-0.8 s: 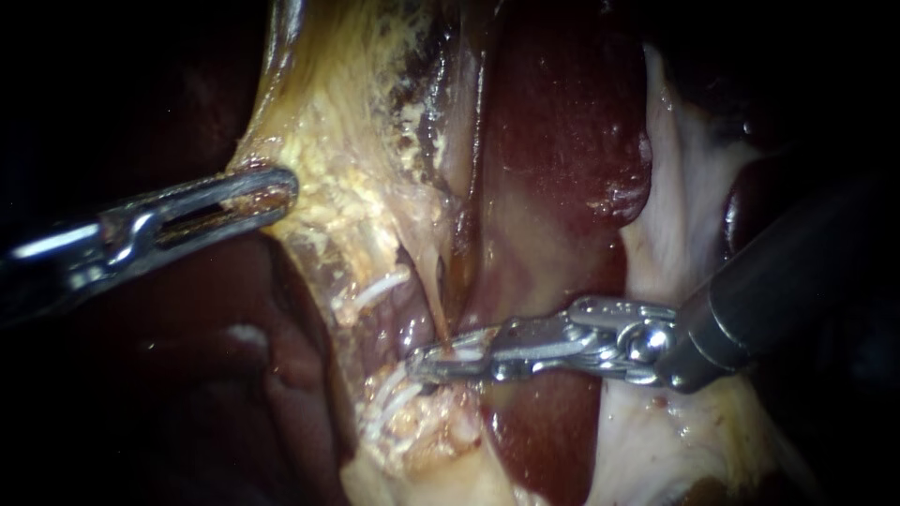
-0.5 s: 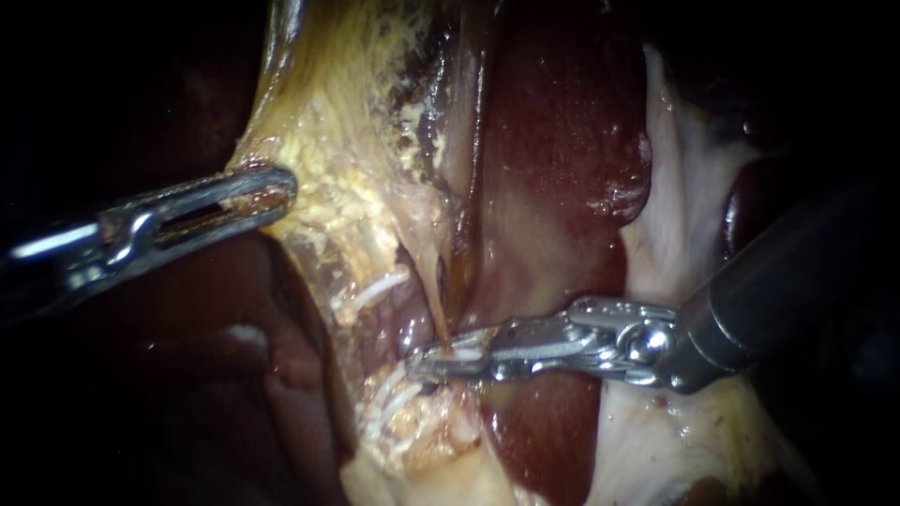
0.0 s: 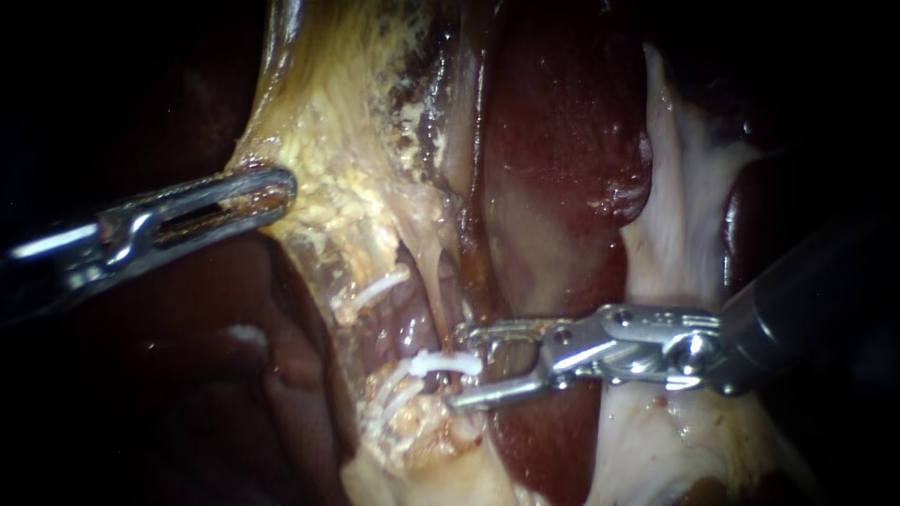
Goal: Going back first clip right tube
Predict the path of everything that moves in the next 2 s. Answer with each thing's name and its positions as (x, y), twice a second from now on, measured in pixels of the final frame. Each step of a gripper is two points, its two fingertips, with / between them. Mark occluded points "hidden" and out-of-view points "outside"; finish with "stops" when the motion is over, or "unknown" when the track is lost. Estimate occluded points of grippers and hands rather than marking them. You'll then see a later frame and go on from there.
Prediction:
yellowish gallbladder with ducts: (363, 166) (362, 166) (362, 166) (361, 166) (386, 164)
left gripper: (294, 180)/(287, 207) (293, 179)/(286, 206) (293, 179)/(286, 205) (294, 179)/(287, 205) (341, 184)/(334, 209)
right gripper: (458, 335)/(450, 403) (489, 297)/(486, 378) (520, 259)/(523, 352) (532, 238)/(536, 337) (533, 235)/(537, 333)

